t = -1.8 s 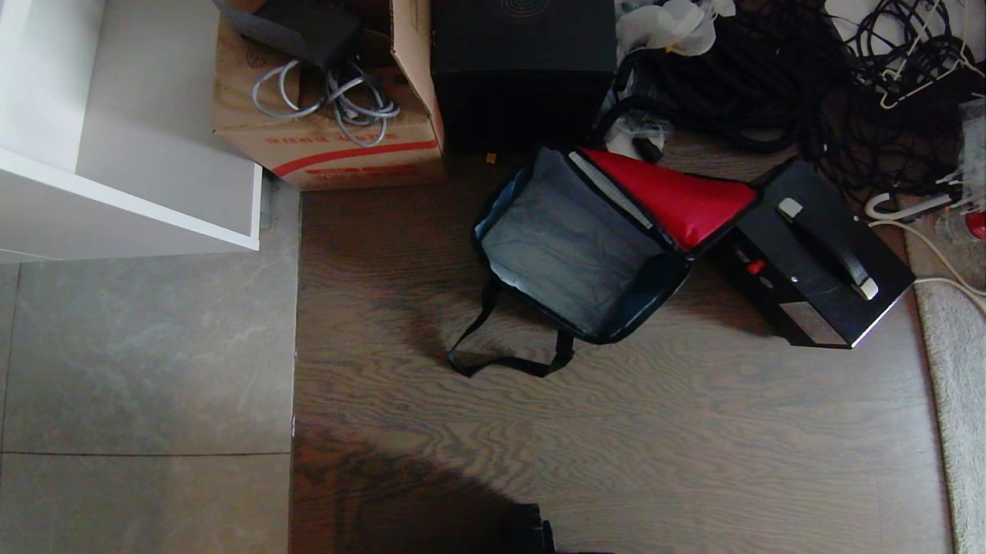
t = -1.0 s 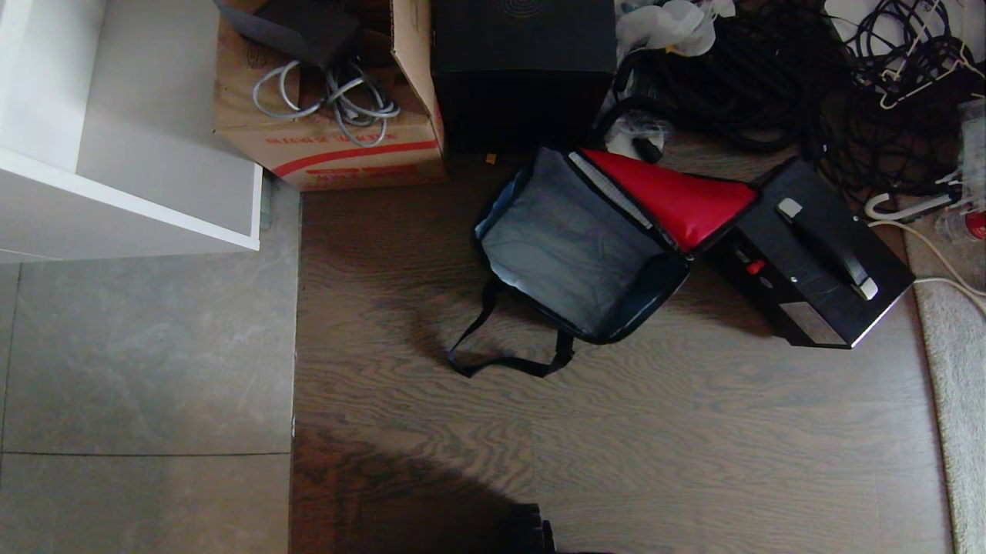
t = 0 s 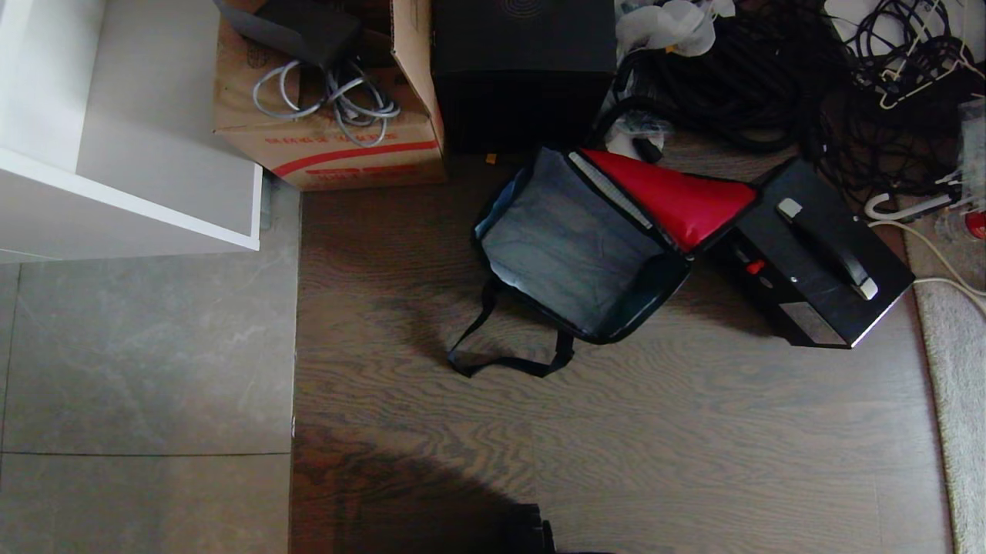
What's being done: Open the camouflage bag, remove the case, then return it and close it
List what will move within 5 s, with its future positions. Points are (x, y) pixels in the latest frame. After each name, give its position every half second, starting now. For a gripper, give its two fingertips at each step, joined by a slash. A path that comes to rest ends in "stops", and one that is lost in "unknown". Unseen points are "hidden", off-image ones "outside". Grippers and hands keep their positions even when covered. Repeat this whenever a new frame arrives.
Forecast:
robot's right gripper: outside outside outside outside outside outside (899, 267)/(901, 267) (822, 251)/(823, 251) (815, 245)/(816, 246) (787, 256)/(809, 260) (776, 267)/(825, 263)

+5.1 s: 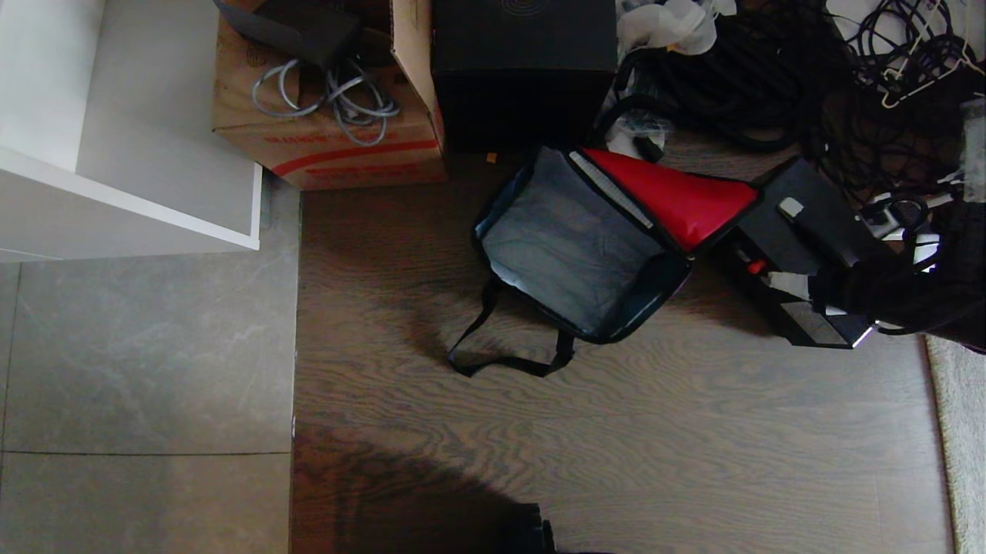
robot's right gripper: (775, 266)/(826, 261) (775, 299)/(839, 289) (812, 297)/(891, 267) (831, 272)/(920, 241) (821, 242)/(910, 217) (829, 240)/(917, 219) (837, 234)/(923, 216) (840, 232)/(922, 214) (824, 241)/(898, 220) (818, 248)/(873, 228) (843, 249)/(851, 246)

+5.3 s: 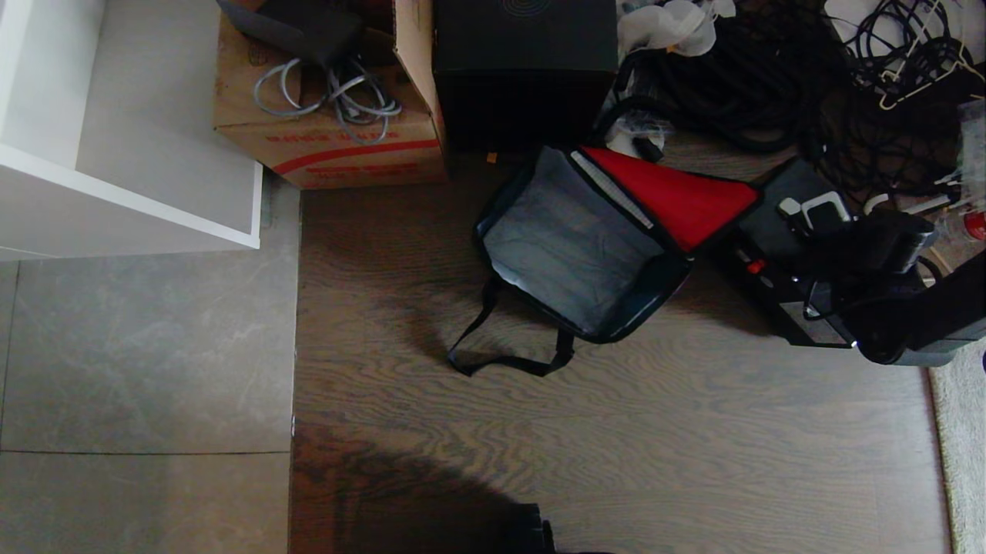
black case with handle: (810, 252) (825, 257) (873, 220) (924, 226) (919, 210) (874, 214) (840, 224) (818, 220) (796, 217) (774, 215) (751, 211)
robot's right gripper: (847, 248)/(855, 245) (884, 222)/(893, 219) (964, 173)/(976, 169) outside outside outside (967, 140)/(982, 132) (927, 142)/(941, 132) (882, 154)/(896, 144) (847, 133)/(861, 122) (815, 132)/(829, 121)

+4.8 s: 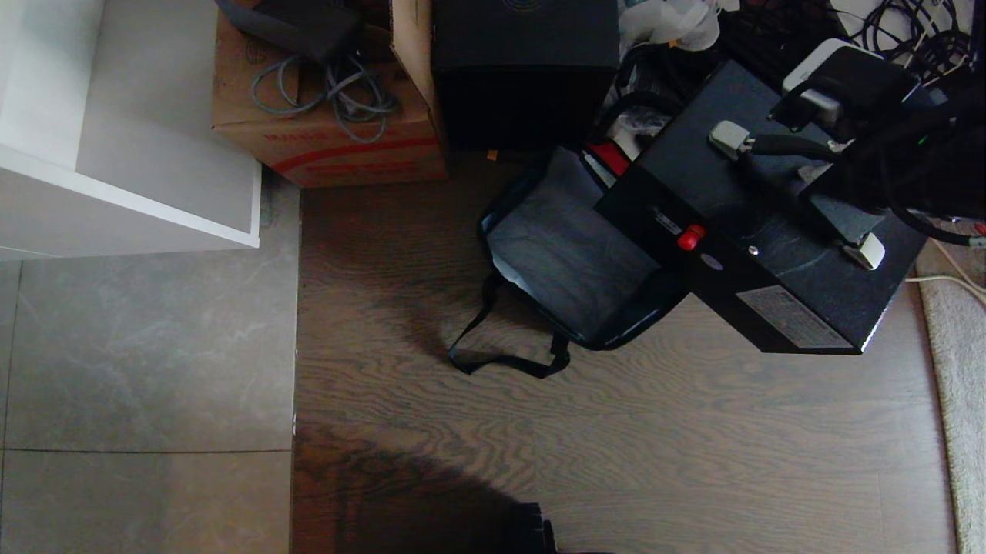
black case with handle: (761, 214) (737, 207) (713, 200) (689, 194) (667, 195) (645, 195) (626, 202) (614, 213) (603, 220) (594, 224) (586, 228)
robot's right gripper: (826, 134)/(840, 123) (802, 129)/(815, 118) (765, 120)/(778, 109) (725, 120)/(738, 109) (693, 128)/(704, 117) (669, 128)/(680, 117) (644, 139)/(655, 129) (629, 151)/(640, 141) (618, 158)/(628, 149) (607, 163)/(617, 154) (596, 171)/(606, 162)

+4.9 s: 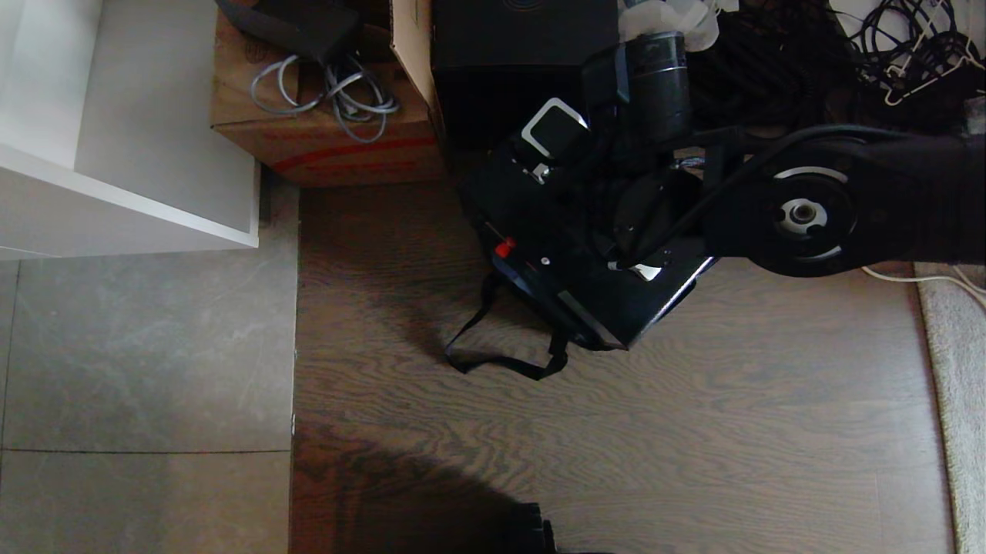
black case with handle: (587, 228) (578, 231) (575, 235) (583, 234) (600, 237) (614, 231) (630, 229) (639, 230) (635, 238) (630, 247) (624, 247)
camouflage bag with red-lined lid: (595, 245) (592, 245) (590, 246) (591, 246) (598, 248) (607, 248) stops
robot's right gripper: (597, 170)/(607, 161) (588, 180)/(598, 171) (585, 182)/(595, 173) (598, 182)/(607, 174) (618, 188)/(628, 180) (632, 179)/(642, 171) (648, 176)/(658, 167) (658, 177)/(668, 168) (660, 186)/(671, 177) (648, 195)/(659, 186) (639, 197)/(648, 189)

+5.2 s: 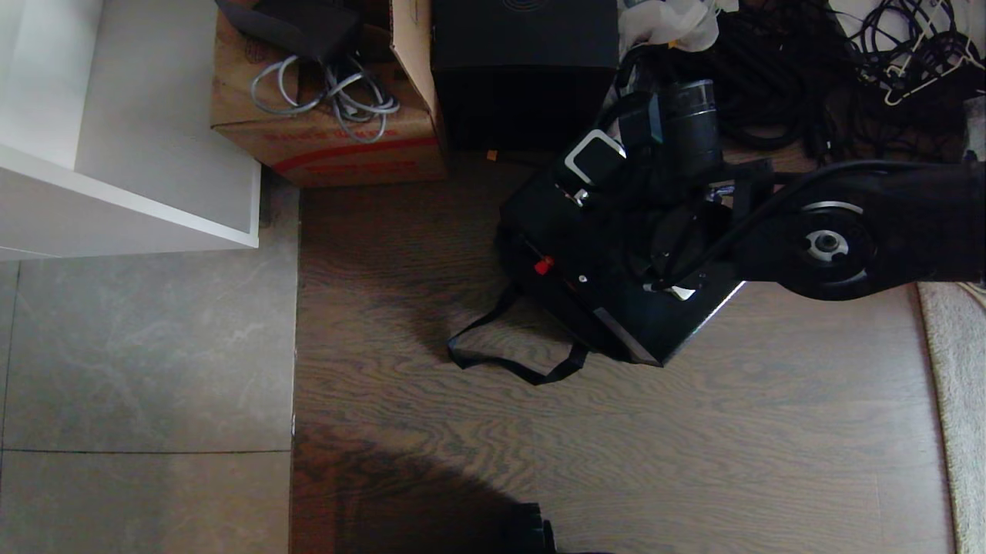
black case with handle: (621, 246) (614, 243) (606, 246) (596, 250) (587, 255) (579, 260) (578, 264) stops
camouflage bag with red-lined lid: (610, 252) (607, 251) (603, 251) (597, 252) (591, 254) (586, 257) stops
robot's right gripper: (634, 196)/(644, 188) (627, 192)/(637, 184) (620, 195)/(630, 188) (611, 201)/(620, 194) (602, 207)/(611, 200) (593, 220)/(601, 214) (582, 236)/(594, 227) (556, 278)/(592, 243) (590, 290)/(639, 244) (717, 306)/(719, 305) (807, 384)/(809, 383)

